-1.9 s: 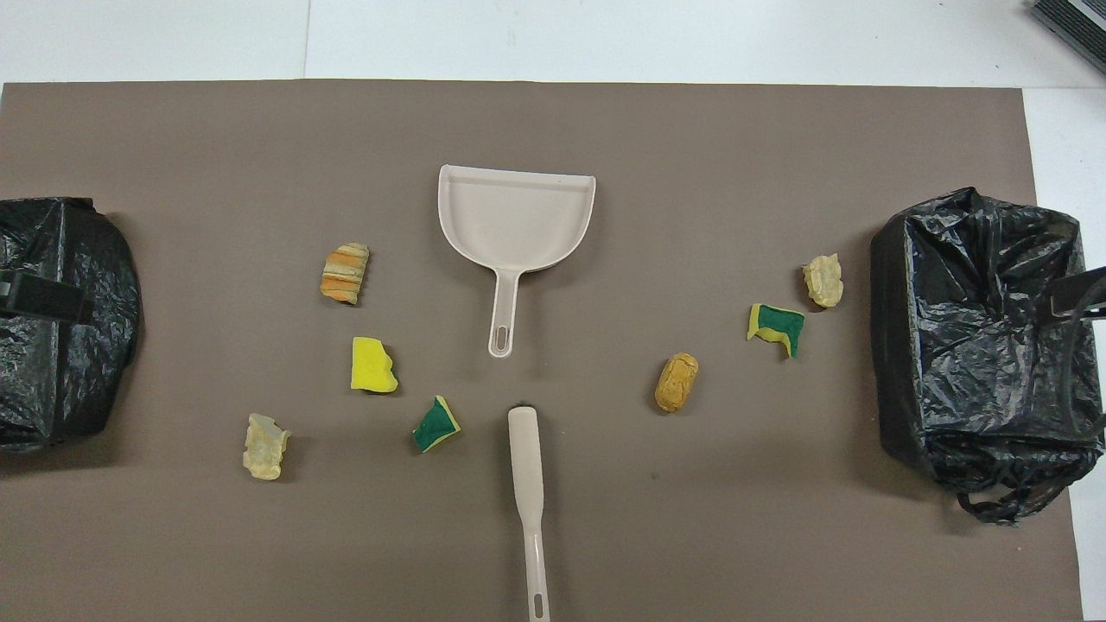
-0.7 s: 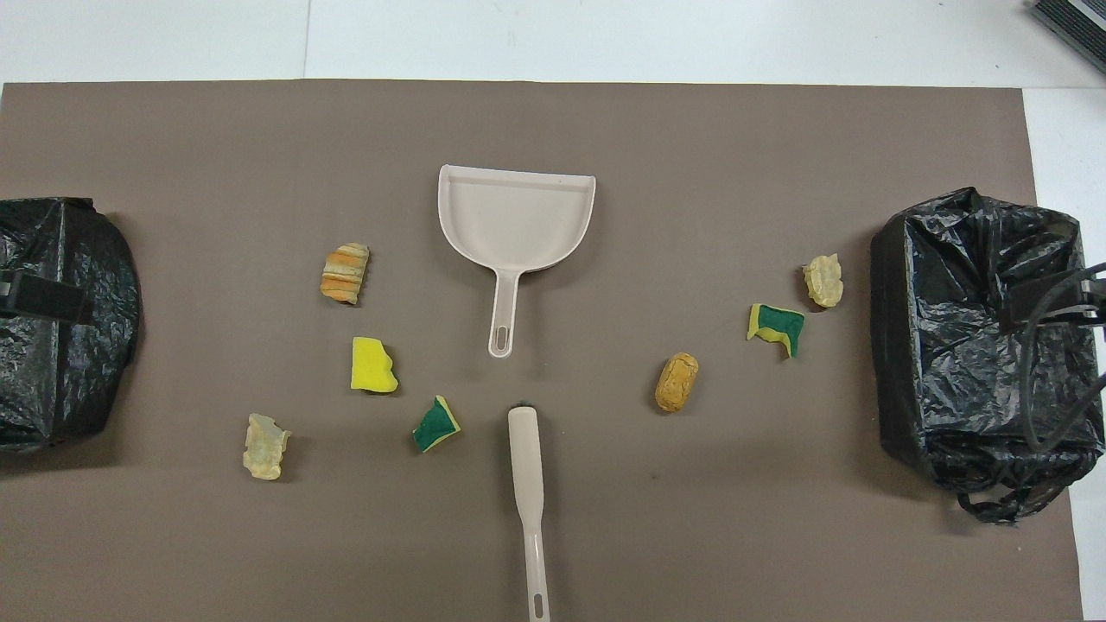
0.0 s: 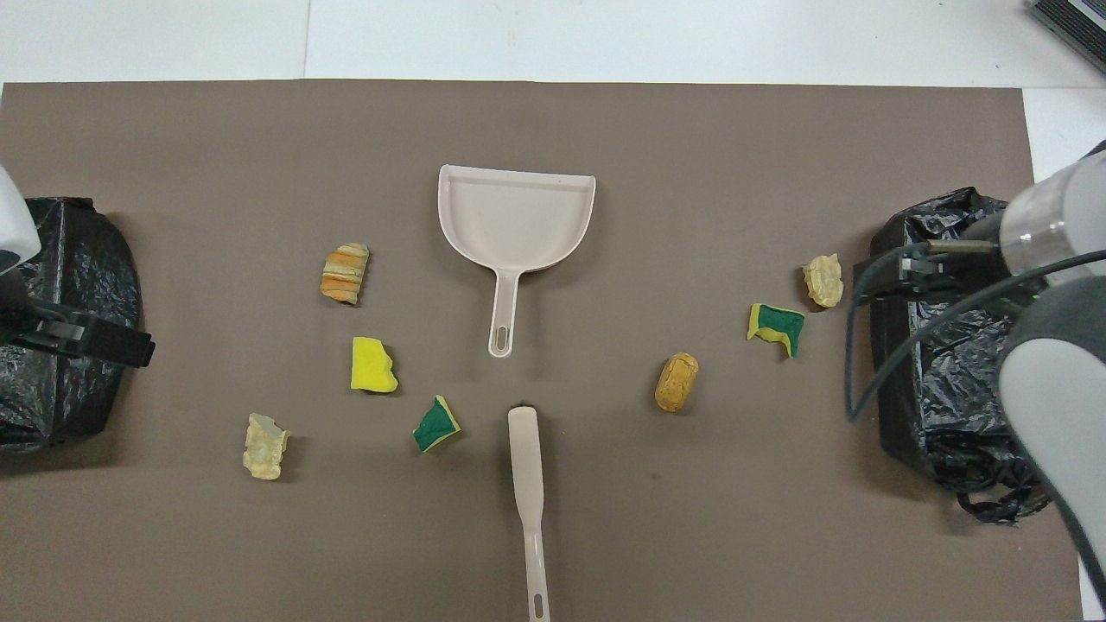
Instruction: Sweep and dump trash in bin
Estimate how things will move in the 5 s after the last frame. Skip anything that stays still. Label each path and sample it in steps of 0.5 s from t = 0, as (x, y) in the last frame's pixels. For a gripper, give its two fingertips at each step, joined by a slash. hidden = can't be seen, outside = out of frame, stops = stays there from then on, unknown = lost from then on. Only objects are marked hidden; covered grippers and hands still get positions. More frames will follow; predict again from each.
beige dustpan: (515, 242) (515, 242) (515, 242) (515, 242) (515, 242) (515, 242) (529, 243) (545, 216) (563, 188) (606, 241) (594, 299)
beige hand brush: (531, 515) (531, 515) (531, 515) (531, 515) (531, 515) (531, 515) (531, 515) (527, 518) (504, 516) (386, 408) (293, 330)
robot's left gripper: (145, 352)/(44, 330) (182, 372)/(85, 348) (364, 491)/(272, 476) (510, 551)/(426, 545) (556, 567)/(484, 566) (567, 562)/(498, 562) (556, 560)/(501, 560) (537, 561)/(518, 560) (483, 545)/(464, 543) (373, 438)/(353, 436) (269, 362)/(251, 358)
robot's right gripper: (926, 297)/(836, 288) (738, 298)/(660, 277) (613, 318)/(546, 292) (576, 305)/(516, 277) (547, 317)/(485, 296) (541, 326)/(490, 316) (531, 323)/(508, 320) (543, 300)/(520, 297) (627, 253)/(603, 255) (712, 313)/(692, 326) (688, 347)/(678, 369)

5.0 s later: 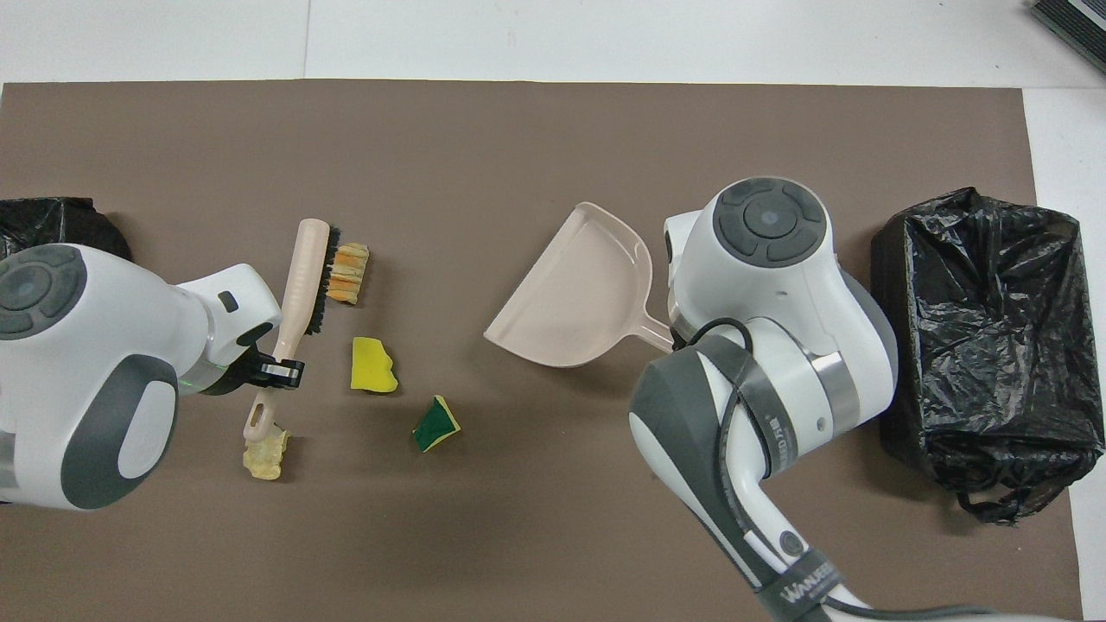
beige dustpan: (593, 301) (569, 391) (551, 419) (536, 420) stops
beige hand brush: (290, 328) (228, 274) (246, 285) (279, 336) (303, 383) (277, 440) (214, 479) (175, 498) (187, 511) (226, 506) (349, 463)
orange-striped bread piece: (346, 273) (346, 273) (353, 280) (372, 298) (395, 325) (421, 354) (430, 365) stops
yellow sponge piece: (372, 365) (372, 365) (372, 365) (372, 365) (374, 377) (385, 402) (391, 413) (391, 413) (391, 413) (391, 413) (417, 415)
pale bread chunk: (264, 446) (264, 446) (264, 446) (264, 446) (264, 446) (264, 446) (264, 446) (264, 446) (264, 446) (264, 446) (374, 404)
robot's left gripper: (267, 359)/(248, 356) (213, 318)/(196, 312) (226, 315)/(210, 307) (257, 368)/(243, 359) (294, 456)/(280, 446) (270, 501)/(252, 493) (197, 523)/(177, 521) (175, 542)/(154, 546) (216, 545)/(196, 553) (278, 528)/(258, 535) (371, 497)/(353, 503)
robot's right gripper: (688, 349)/(678, 371) (677, 389)/(673, 414) (654, 408)/(653, 432) (640, 409)/(638, 433) (631, 413)/(628, 437) stops

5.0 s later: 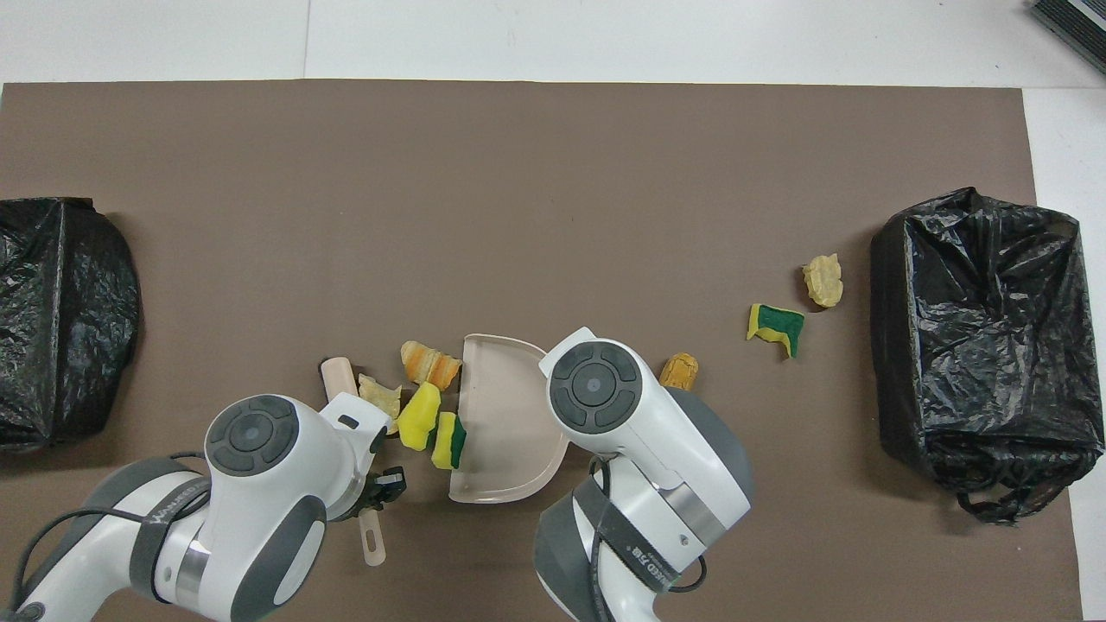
beige dustpan: (531, 420) (531, 420) (532, 418) (541, 406) (563, 384) (594, 367) (639, 347) (707, 331) (829, 349) (992, 358) (1081, 363)
beige hand brush: (354, 461) (432, 486) (475, 505) (459, 515) (428, 501) (406, 458) (412, 445) (425, 436) (483, 478) (540, 527) (562, 549)
orange-striped bread piece: (430, 365) (464, 367) (485, 369) (494, 359) (516, 336) (549, 317) (594, 296) (657, 282) (762, 301) (914, 309) (993, 318)
yellow sponge piece: (418, 415) (481, 445) (520, 464) (526, 456) (541, 433) (568, 415) (611, 396) (682, 382) (803, 402) (955, 416) (1043, 421)
triangular green and yellow sponge piece: (449, 441) (501, 445) (534, 445) (542, 430) (560, 408) (588, 392) (631, 374) (703, 360) (820, 376) (977, 387) (1066, 391)
pale bread chunk: (378, 403) (453, 413) (499, 421) (499, 412) (506, 387) (536, 366) (580, 346) (648, 336) (761, 358) (914, 368) (998, 373)
robot's left gripper: (375, 497)/(357, 503) (451, 518)/(433, 522) (513, 546)/(494, 548) (464, 565)/(444, 567) (442, 546)/(422, 548) (419, 498)/(399, 501) (426, 484)/(406, 487) (436, 472)/(417, 474) (493, 522)/(474, 523) (557, 581)/(538, 583) (585, 597)/(566, 600)
robot's right gripper: (631, 413)/(629, 437) (631, 413)/(629, 437) (632, 412)/(630, 436) (641, 408)/(639, 432) (660, 395)/(656, 418) (689, 383)/(683, 407) (724, 368)/(717, 392) (807, 338)/(801, 362) (941, 343)/(942, 369) outside outside

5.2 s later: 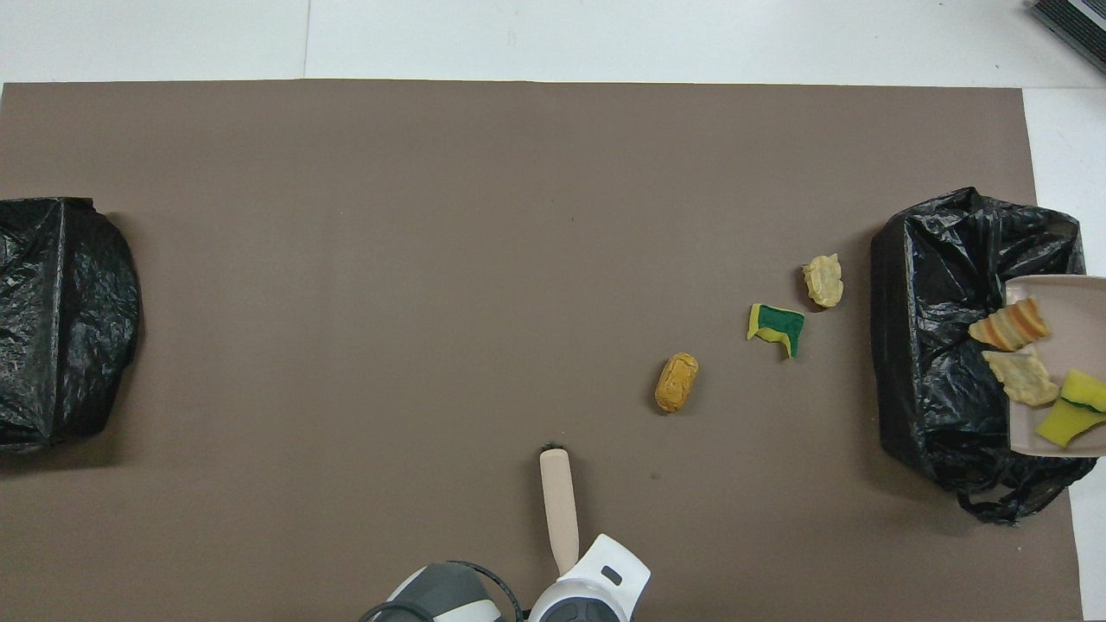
beige dustpan: (1104, 366) (1104, 365) (1084, 345) (987, 295) (834, 283) (709, 277) (600, 270) (556, 271) (543, 271) stops
orange-striped bread piece: (1011, 325) (938, 393) (938, 394) (938, 394) hidden hidden (938, 394) stops
yellow sponge piece: (1070, 423) (973, 420) (980, 413) (980, 413) hidden hidden (980, 413) stops
triangular green and yellow sponge piece: (1092, 392) (985, 391) (990, 384) (990, 384) hidden hidden (990, 384) stops
pale bread chunk: (1021, 377) (942, 296) (940, 297) hidden hidden hidden (940, 297) stops
robot's left gripper: (584, 605)/(565, 608) (588, 601)/(558, 606) (578, 540)/(510, 555) (467, 449)/(395, 463) (314, 383)/(239, 386) (209, 309)/(131, 304) (103, 281)/(7, 272) (50, 291)/outside stops
robot's right gripper: outside outside outside outside (936, 328)/(914, 348) (765, 355)/(739, 363) (641, 333)/(616, 334) (570, 339)/(546, 341) (560, 344)/(537, 344) (571, 343)/(526, 342) (610, 397)/(538, 406)

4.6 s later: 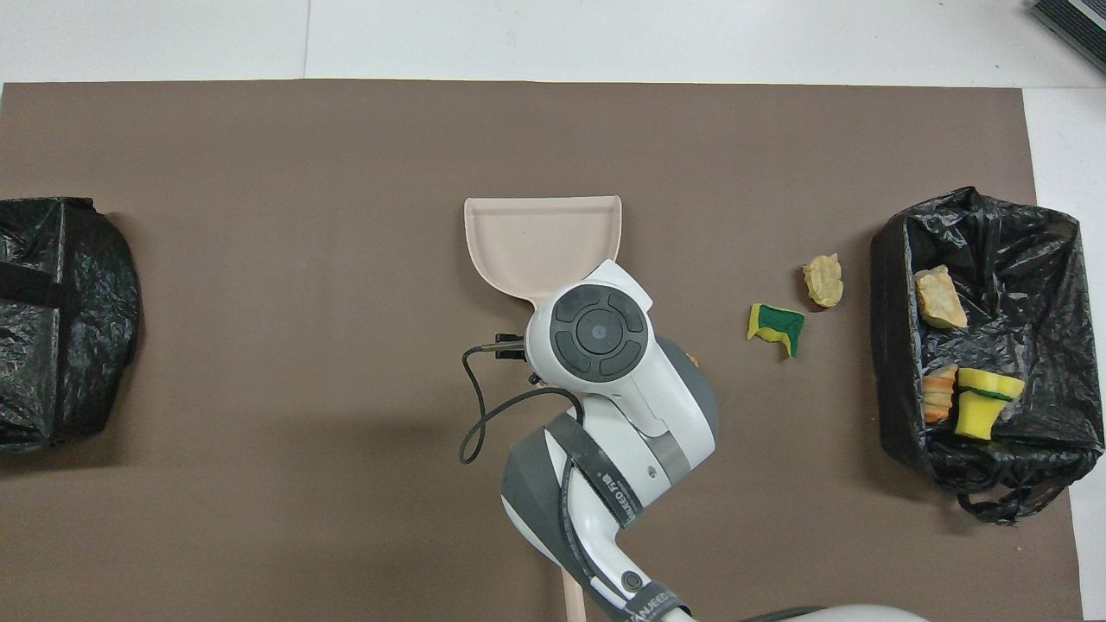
beige hand brush: (567, 555) (567, 555) (567, 555) (567, 555) (567, 555) (566, 555) (562, 555) (569, 553) (612, 524) (684, 472) (752, 426)
robot's right gripper: (579, 344)/(524, 344) (608, 418)/(536, 428) (620, 514)/(551, 533) (598, 583)/(533, 601) (598, 599)/(534, 606) (585, 607)/(543, 610) (574, 608)/(555, 610) (574, 609)/(556, 610) (626, 588)/(606, 590) (702, 535)/(680, 536) (797, 477)/(775, 480)

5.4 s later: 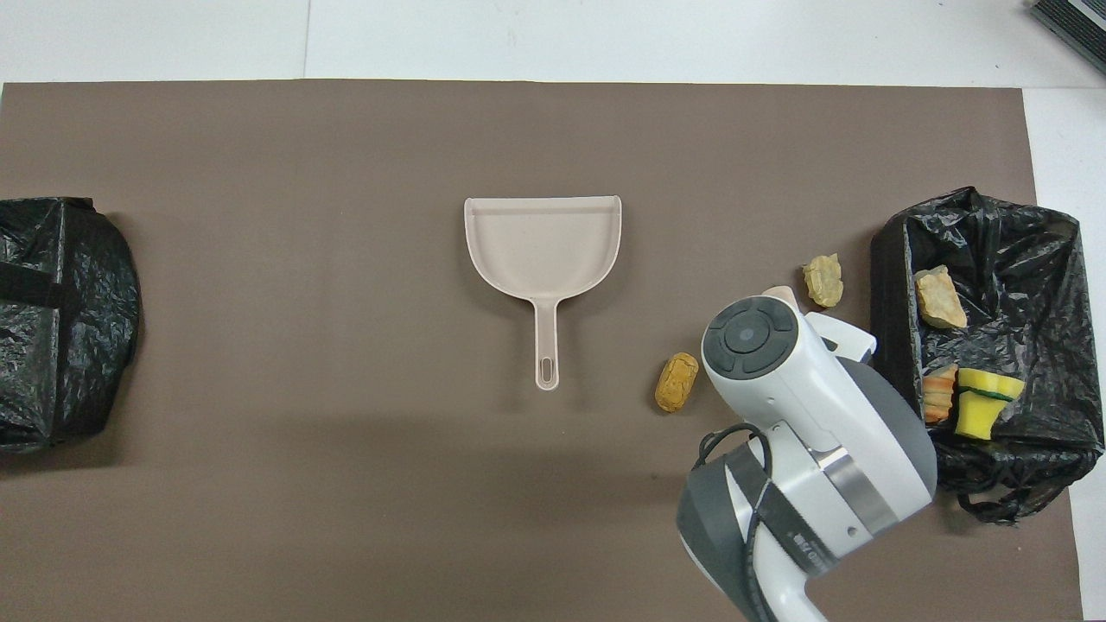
beige dustpan: (544, 273) (544, 273) (544, 273) (544, 273) (544, 273) (535, 280) (517, 288) (521, 399) (531, 431) (527, 419) (520, 413)
beige hand brush: (797, 397) hidden hidden hidden (838, 302) (821, 315) (782, 335) (823, 334) (834, 341) (774, 383) (709, 411)
golden oval bread roll: (676, 382) (676, 382) (676, 382) (676, 382) (676, 382) (676, 382) (676, 382) (676, 382) (676, 382) (668, 385) (624, 418)
notched green and yellow sponge piece: hidden (776, 328) (776, 328) (776, 328) (776, 328) hidden hidden (724, 340) (724, 340) (692, 349) (634, 380)
small ridged bread chunk: (823, 280) hidden hidden hidden hidden hidden hidden hidden (762, 301) (714, 325) (657, 351)
robot's left gripper: (44, 292)/outside (233, 332)/(140, 312) (508, 383)/(428, 376) (582, 366)/(517, 366) (561, 348)/(506, 345) (546, 349)/(524, 348) (478, 361)/(458, 349) (446, 460)/(433, 440) (440, 476)/(433, 453) (433, 461)/(426, 439) (429, 459)/(421, 436)
robot's right gripper: (841, 448)/(820, 452) (868, 395)/(847, 400) (844, 357)/(824, 363) (848, 351)/(828, 358) (867, 333)/(848, 339) (869, 347)/(850, 351) (812, 368)/(794, 373) (830, 374)/(810, 380) (869, 373)/(850, 379) (817, 412)/(799, 419) (731, 449)/(713, 455)

